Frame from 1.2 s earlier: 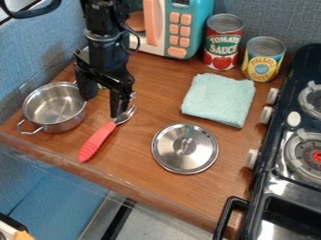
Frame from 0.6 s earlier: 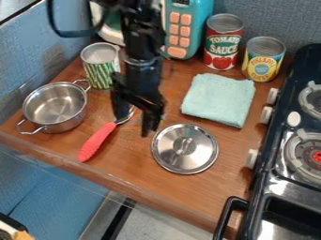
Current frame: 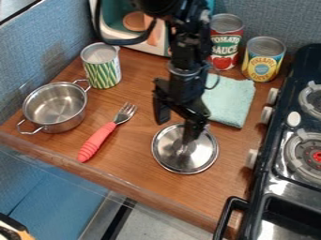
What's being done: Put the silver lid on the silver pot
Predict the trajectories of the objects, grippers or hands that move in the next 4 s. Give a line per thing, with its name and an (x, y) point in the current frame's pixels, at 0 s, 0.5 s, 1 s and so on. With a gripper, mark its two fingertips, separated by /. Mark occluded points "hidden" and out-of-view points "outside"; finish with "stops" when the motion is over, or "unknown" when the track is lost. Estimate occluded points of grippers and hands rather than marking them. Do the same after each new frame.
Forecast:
silver lid: (185, 148) (183, 147) (171, 140) (159, 133) (147, 126) (87, 104) (45, 101) (47, 103) (60, 104)
black robot gripper: (162, 123)/(187, 144) (172, 134)/(194, 154) (164, 131)/(180, 145) (155, 127)/(166, 136) (147, 124)/(152, 128) (87, 99)/(92, 103) (43, 94)/(48, 97) (44, 96)/(50, 99) (57, 95)/(63, 98)

